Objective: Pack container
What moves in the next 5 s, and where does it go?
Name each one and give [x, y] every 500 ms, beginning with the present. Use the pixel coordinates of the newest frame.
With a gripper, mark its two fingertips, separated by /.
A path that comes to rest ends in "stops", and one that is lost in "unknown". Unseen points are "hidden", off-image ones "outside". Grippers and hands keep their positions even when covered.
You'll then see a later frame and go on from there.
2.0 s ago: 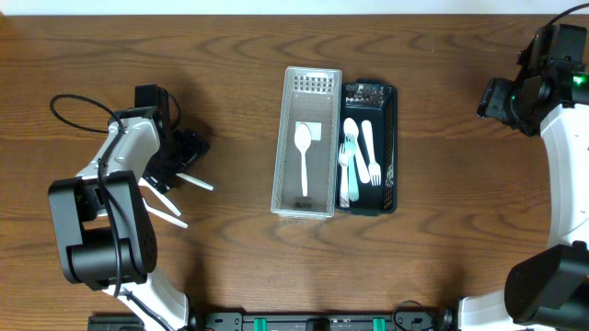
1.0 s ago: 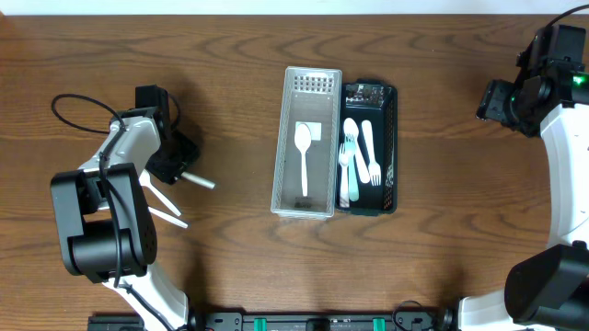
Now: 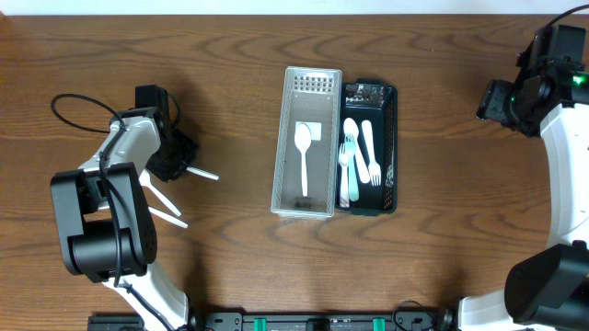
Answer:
white plastic spoon: [183, 166] [185, 172] [226, 146] [305, 156] [312, 175] stops
robot's left gripper: [183, 170]/[187, 166] [186, 174]/[187, 173] [230, 138]/[231, 137] [306, 155]/[307, 155] [282, 133]/[319, 147] [111, 171]/[145, 130] [132, 208]/[152, 167] [150, 203]/[170, 166] [153, 203]/[174, 168] [155, 200]/[177, 166] [156, 196]/[172, 171]

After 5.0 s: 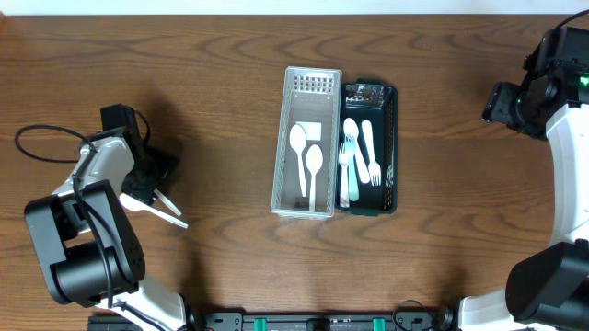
white plastic spoon: [154, 189] [158, 190] [162, 191] [191, 168] [275, 151] [304, 164] [301, 169] stops
robot's left gripper: [156, 195]/[171, 172] [161, 188]/[165, 181] [163, 186]/[164, 184] [191, 159]/[192, 158] [304, 140]/[305, 140] [294, 158]/[320, 166] [143, 142]/[181, 117] [92, 211]/[107, 169] [133, 236]/[147, 199] [136, 227]/[151, 194] [144, 219]/[150, 208]

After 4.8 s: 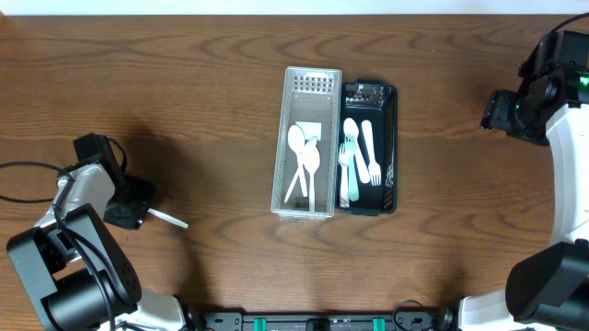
white plastic spoon: [153, 210] [151, 213] [155, 218] [184, 138] [303, 139] [307, 146] [312, 154] [317, 161] stops
robot's left gripper: [141, 221]/[149, 204] [147, 216]/[149, 211] [151, 218]/[151, 217] [179, 127]/[180, 126] [310, 128]/[311, 129] [305, 140]/[322, 146] [232, 69]/[282, 74] [113, 42]/[164, 27] [96, 96]/[152, 79] [118, 173]/[172, 160] [121, 176]/[175, 163]
robot's right gripper: [489, 119]/[524, 130] [489, 119]/[524, 130] [490, 119]/[525, 130] [491, 117]/[525, 127] [491, 117]/[527, 128] [496, 119]/[531, 130] [497, 103]/[535, 116] [462, 19]/[514, 25] [502, 52]/[566, 54] [454, 169]/[512, 167] [448, 188]/[504, 187]

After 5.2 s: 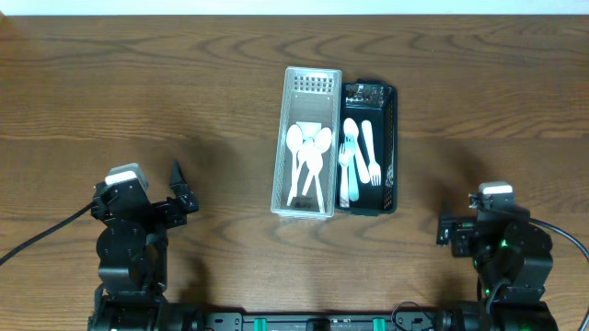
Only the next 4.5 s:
robot's left gripper: [121, 176]/[175, 163] [121, 176]/[175, 163] [122, 176]/[175, 163] [121, 176]/[175, 163] [122, 176]/[175, 163] [121, 189]/[175, 176] [142, 188]/[193, 183] [163, 187]/[211, 187] stops
robot's right gripper: [444, 202]/[498, 200] [441, 217]/[494, 214] [432, 180]/[485, 176] [440, 181]/[488, 186] stops

